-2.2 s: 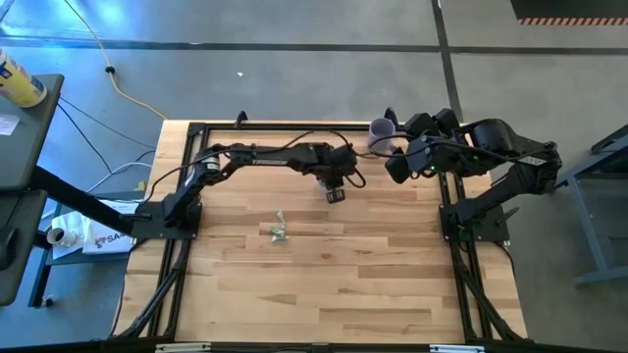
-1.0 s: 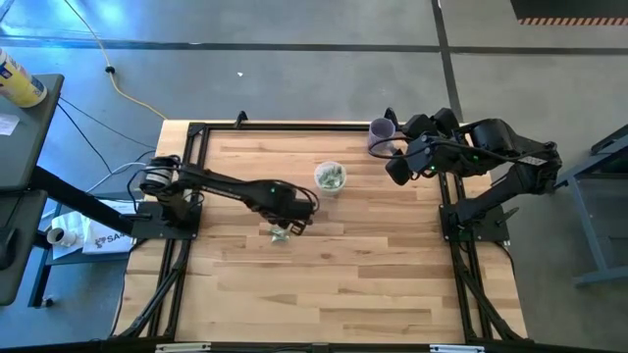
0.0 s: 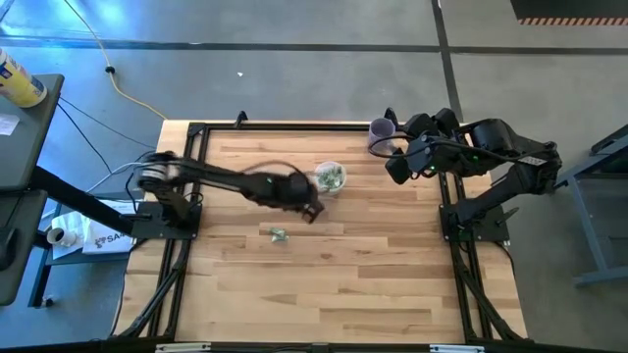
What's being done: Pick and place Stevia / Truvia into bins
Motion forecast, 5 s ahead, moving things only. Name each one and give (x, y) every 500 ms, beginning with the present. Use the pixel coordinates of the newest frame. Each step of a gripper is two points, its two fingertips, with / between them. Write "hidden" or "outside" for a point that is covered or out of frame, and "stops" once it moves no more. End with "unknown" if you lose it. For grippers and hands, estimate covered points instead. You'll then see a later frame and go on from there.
green and white sweetener packet: (279, 236) hidden hidden hidden hidden hidden (336, 176) stops
robot's left gripper: (301, 201)/(302, 202) (334, 176)/(338, 180) (273, 208)/(276, 219) (276, 229)/(274, 237) (291, 197)/(291, 199) (332, 169)/(333, 174) (296, 177)/(297, 193) (282, 239)/(276, 249) (292, 219)/(291, 220) (347, 156)/(347, 157) (347, 152)/(349, 164)
robot's right gripper: (390, 146)/(409, 129) (390, 146)/(409, 130) (389, 148)/(408, 131) (390, 146)/(409, 129) (391, 141)/(411, 126) (390, 140)/(411, 126) (390, 143)/(410, 128) (383, 153)/(401, 136) (381, 155)/(398, 138) (394, 140)/(414, 125) (394, 143)/(413, 127)

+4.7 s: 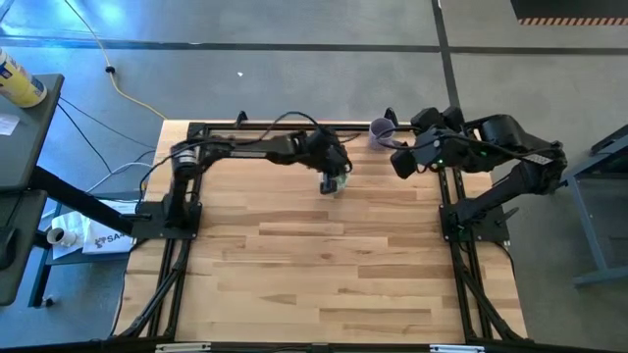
robot's left gripper: (346, 168)/(346, 173) (342, 130)/(345, 146) (293, 171)/(294, 184) (271, 197)/(273, 208) (265, 196)/(266, 206) (252, 206)/(251, 215) (243, 209)/(243, 220) stops
robot's right gripper: (394, 141)/(414, 126) (394, 144)/(412, 128) (412, 179)/(428, 162) (406, 205)/(410, 190) (414, 210)/(408, 193) (405, 231)/(397, 214) (397, 213)/(397, 197) stops

